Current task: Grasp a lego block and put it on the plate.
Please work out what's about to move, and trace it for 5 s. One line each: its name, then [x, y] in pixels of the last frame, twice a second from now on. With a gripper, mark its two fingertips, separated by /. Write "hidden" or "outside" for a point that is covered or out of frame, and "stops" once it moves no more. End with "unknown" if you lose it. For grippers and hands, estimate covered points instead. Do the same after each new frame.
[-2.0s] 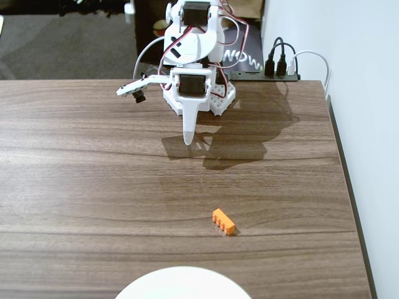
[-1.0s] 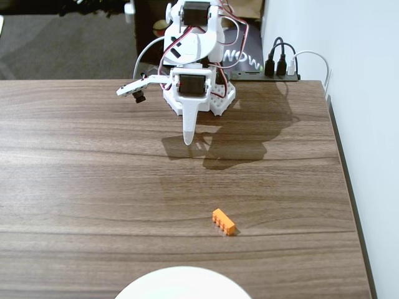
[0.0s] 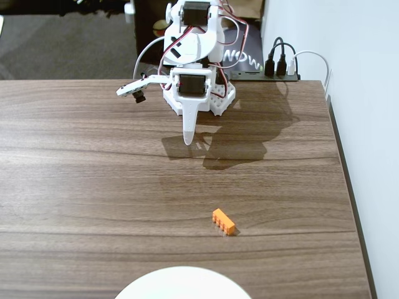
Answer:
gripper: [188, 144]/[188, 144] [188, 144]/[188, 144] [190, 144]/[190, 144] [185, 151]/[185, 151] [178, 149]/[178, 149] [173, 158]/[173, 158] [183, 173]/[183, 173] [192, 172]/[192, 172] [191, 173]/[191, 173] [205, 177]/[205, 177] [213, 173]/[213, 173]

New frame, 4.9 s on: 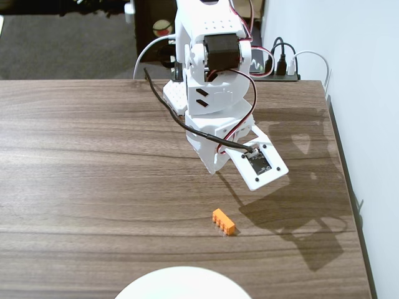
orange lego block: [223, 222] [223, 222] [223, 222] [223, 222] [223, 222] [223, 222] [222, 223] [222, 223] hidden hidden [178, 235]
gripper: [214, 173]/[214, 173] [207, 181]/[207, 181] [201, 188]/[202, 188] [199, 199]/[221, 190] [205, 210]/[245, 196] [212, 224]/[250, 209] [212, 231]/[236, 221] [214, 230]/[222, 227] [214, 230]/[219, 228] [207, 222]/[212, 221] [180, 230]/[186, 231]

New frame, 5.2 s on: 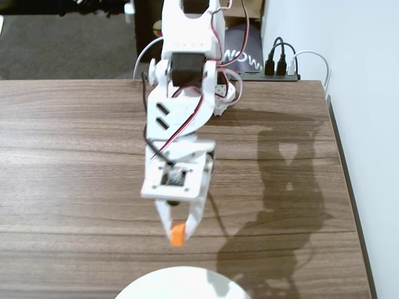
orange lego block: [178, 235] [171, 261] [176, 288] [184, 290] hidden hidden hidden hidden hidden hidden hidden
gripper: [175, 239]/[181, 239] [169, 270]/[175, 271] [173, 295]/[180, 295] [184, 297]/[190, 297] [183, 297]/outside [183, 288]/[199, 291] [184, 249]/[184, 249] [182, 204]/[182, 204] [184, 168]/[184, 168] [189, 154]/[189, 154] [191, 147]/[191, 147]

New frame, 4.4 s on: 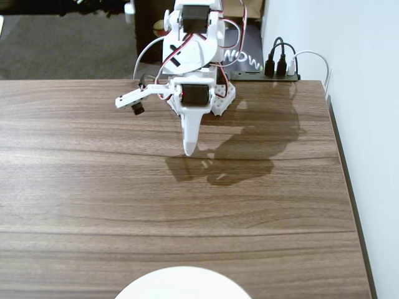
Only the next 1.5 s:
gripper: [188, 156]/[188, 156] [191, 148]/[191, 148] [191, 144]/[191, 144] [191, 144]/[191, 144]

